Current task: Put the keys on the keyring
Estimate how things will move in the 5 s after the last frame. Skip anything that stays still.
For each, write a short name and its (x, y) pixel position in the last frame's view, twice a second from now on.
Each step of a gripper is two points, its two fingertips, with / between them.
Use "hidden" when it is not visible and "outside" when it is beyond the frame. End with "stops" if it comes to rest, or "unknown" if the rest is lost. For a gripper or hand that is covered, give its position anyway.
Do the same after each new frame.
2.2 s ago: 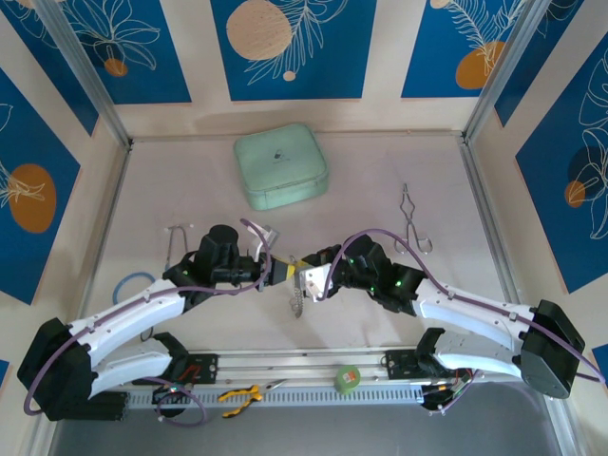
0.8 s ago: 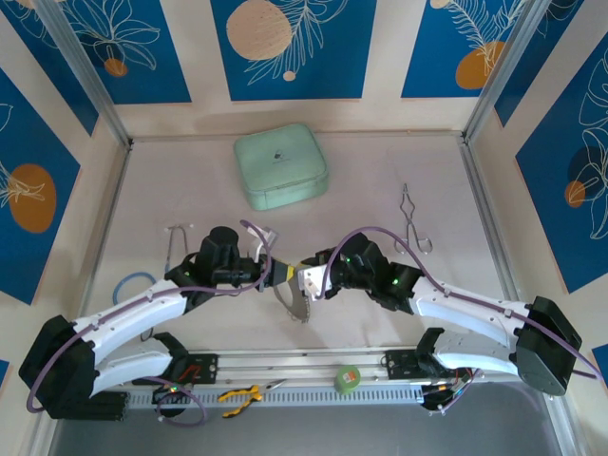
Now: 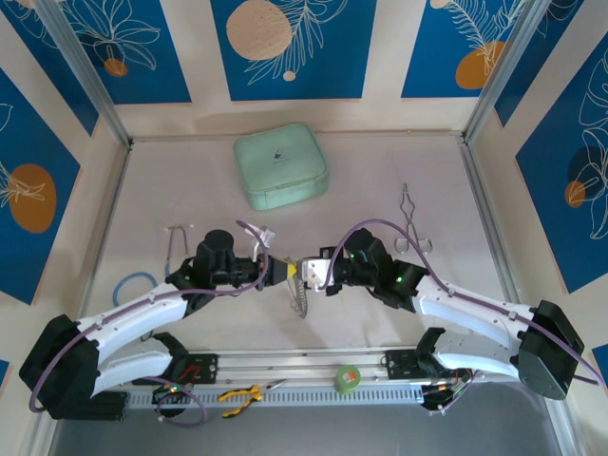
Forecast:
key with black tag: hidden (306, 275) (301, 276) (298, 277) (298, 279) (298, 280) (296, 281) (290, 283) (293, 287) (293, 291) (293, 292)
robot's left gripper: (294, 267)/(295, 267) (296, 264)/(297, 264) (296, 262)/(297, 262) (291, 258)/(292, 258) (290, 260)/(290, 260) (291, 262)/(291, 263) (291, 263)/(291, 264) (290, 263)/(290, 264) (281, 261)/(284, 271) (286, 266)/(289, 277) (286, 272)/(288, 282)
robot's right gripper: (300, 268)/(300, 267) (301, 272)/(301, 271) (301, 272)/(301, 269) (313, 268)/(315, 257) (308, 265)/(309, 257) (299, 270)/(300, 260) (295, 269)/(295, 263) (293, 267)/(293, 266) (301, 275)/(301, 275) stops

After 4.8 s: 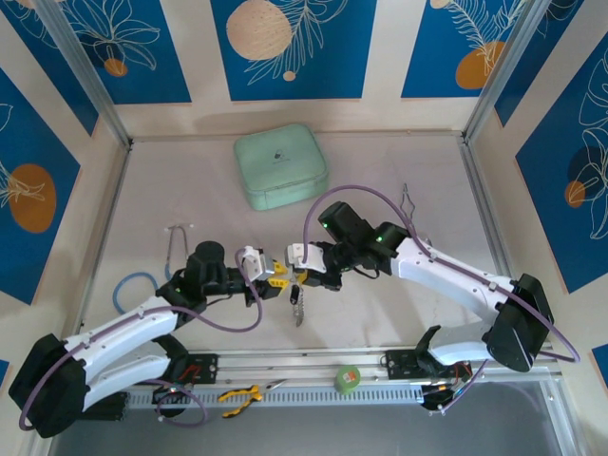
key with black tag: (295, 293) (290, 292) (291, 292) (291, 291) (291, 289) (290, 287) (291, 286) (291, 284) (293, 279) (296, 273) (296, 271)
robot's right gripper: (301, 279)/(300, 279) (297, 279)/(297, 279) (303, 272)/(303, 264) (296, 277)/(296, 269) (292, 276)/(292, 276) (294, 273)/(294, 273) (294, 277)/(293, 269) (296, 286)/(301, 270) (291, 283)/(297, 272) (304, 272)/(306, 269) (302, 274)/(306, 260)

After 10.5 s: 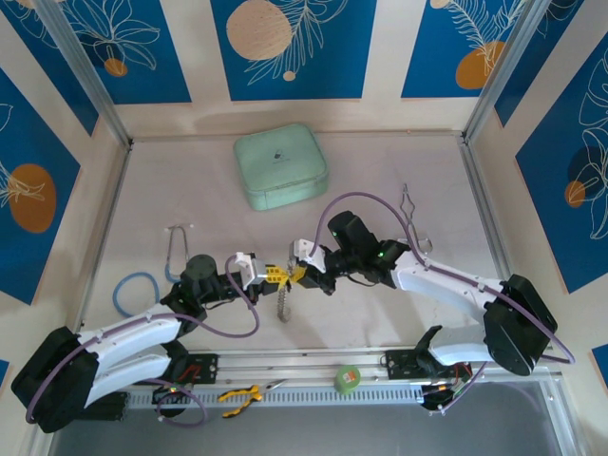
robot's right gripper: (293, 279)/(293, 279) (294, 276)/(295, 270) (292, 275)/(292, 274) (294, 268)/(294, 267) (294, 272)/(294, 272) (298, 277)/(299, 267) (294, 271)/(294, 265) (295, 272)/(295, 272) (292, 273)/(292, 273) (300, 275)/(300, 265) (297, 277)/(297, 274)

